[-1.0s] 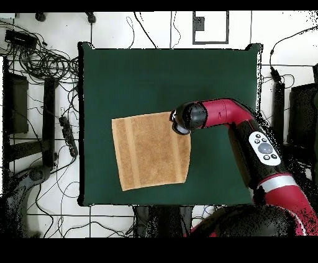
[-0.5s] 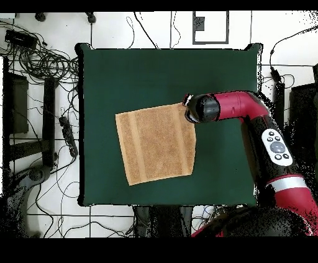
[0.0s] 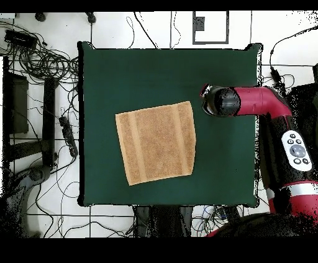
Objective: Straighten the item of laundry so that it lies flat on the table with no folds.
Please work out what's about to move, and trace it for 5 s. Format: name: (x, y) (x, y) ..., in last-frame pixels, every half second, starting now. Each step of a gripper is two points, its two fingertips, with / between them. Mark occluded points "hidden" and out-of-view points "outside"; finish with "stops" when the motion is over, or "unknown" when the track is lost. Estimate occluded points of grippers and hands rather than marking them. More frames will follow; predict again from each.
gripper: (210, 90)/(218, 95) (219, 82)/(228, 88) (221, 81)/(230, 86) (211, 91)/(220, 96) (189, 105)/(199, 108) (169, 112)/(179, 114) (154, 116)/(163, 119) (144, 121)/(153, 124) (135, 129)/(143, 133) stops

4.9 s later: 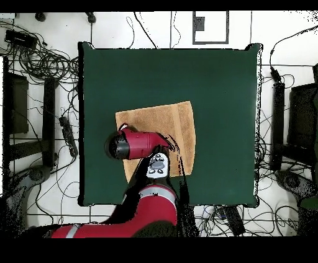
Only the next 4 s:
tan towel: (157, 142) (156, 142) (155, 141) (153, 140) (149, 138) (146, 137) (136, 133) (128, 130) (126, 130)
gripper: (135, 127)/(143, 132) (135, 126)/(142, 131) (134, 124)/(141, 131) (133, 122)/(139, 129) (127, 118)/(133, 125) (127, 117)/(132, 124) (117, 114)/(122, 121) (101, 111)/(107, 119) (120, 109)/(126, 117)

